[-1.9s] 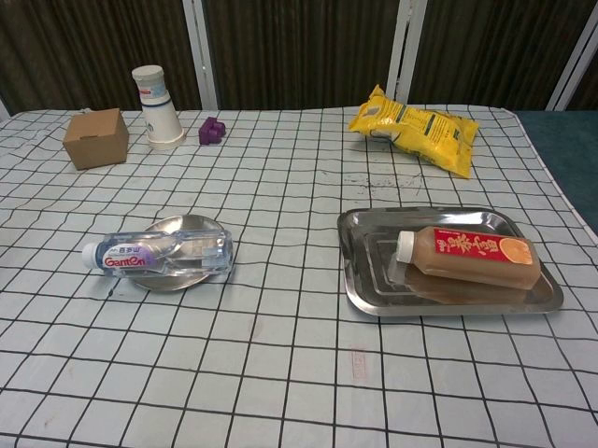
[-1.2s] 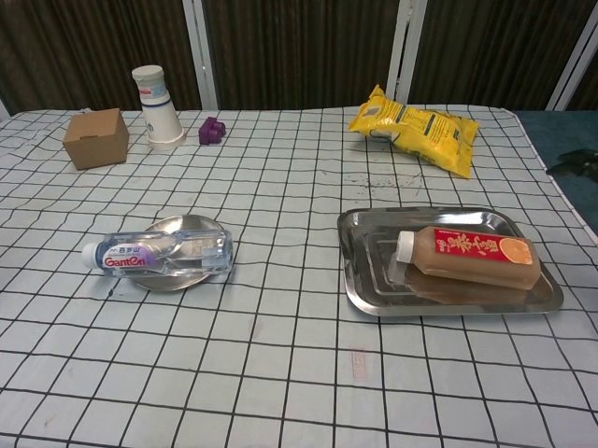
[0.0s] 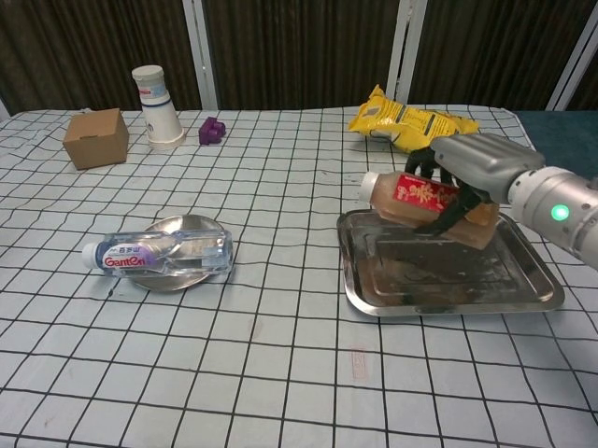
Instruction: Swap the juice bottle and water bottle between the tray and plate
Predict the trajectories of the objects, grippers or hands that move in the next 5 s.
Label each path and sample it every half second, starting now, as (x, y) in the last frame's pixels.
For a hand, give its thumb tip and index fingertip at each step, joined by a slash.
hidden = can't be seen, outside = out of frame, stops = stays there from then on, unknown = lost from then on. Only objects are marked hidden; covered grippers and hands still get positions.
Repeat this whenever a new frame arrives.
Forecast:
juice bottle with red label: (433, 207) (299, 145) (273, 202) stops
clear water bottle: (161, 254) (161, 254) (161, 254) (161, 254) (161, 254) (161, 254) (179, 230) (240, 287) (258, 328) (260, 320) (260, 326)
left robot hand: outside outside outside outside (91, 283)/(146, 200) (136, 284)/(184, 215) (168, 255)/(198, 203) (225, 316)/(261, 262) (243, 355)/(296, 271) (182, 329)/(243, 244) outside
right robot hand: (415, 231)/(407, 175) (290, 168)/(286, 114) (289, 213)/(281, 141) (460, 221)/(441, 114) outside outside outside outside outside outside (469, 209)/(439, 106)

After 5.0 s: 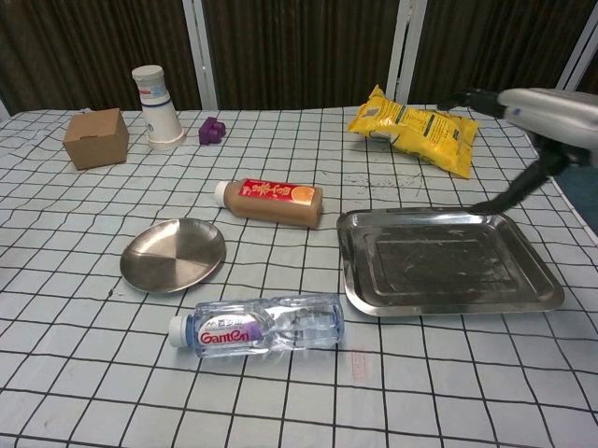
juice bottle with red label: (272, 202) (272, 202) (272, 202) (248, 187) (209, 194) (163, 228) (150, 245) stops
clear water bottle: (260, 326) (260, 329) (260, 329) (260, 329) (260, 329) (260, 329) (260, 329) (260, 329) (260, 329) (264, 328) (276, 307)
left robot hand: outside outside outside outside outside outside outside outside (74, 323)/(141, 225) (195, 378)/(263, 292) (249, 347)/(299, 273)
right robot hand: (469, 209)/(439, 106) (278, 236)/(271, 158) (266, 226)/(270, 181) (241, 208)/(250, 164) (203, 213)/(215, 168) (163, 250)/(170, 192) (161, 260)/(159, 179) (316, 230)/(305, 121) (539, 206)/(519, 72) outside outside

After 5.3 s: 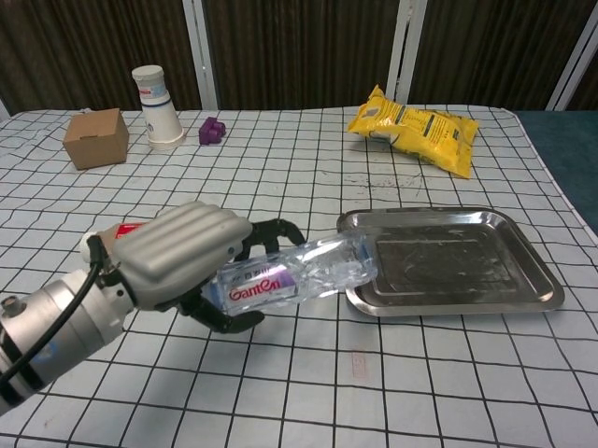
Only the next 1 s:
clear water bottle: (286, 276) (371, 232) (430, 256)
left robot hand: (263, 315)/(303, 245) (343, 268)/(377, 207) (404, 278)/(447, 210)

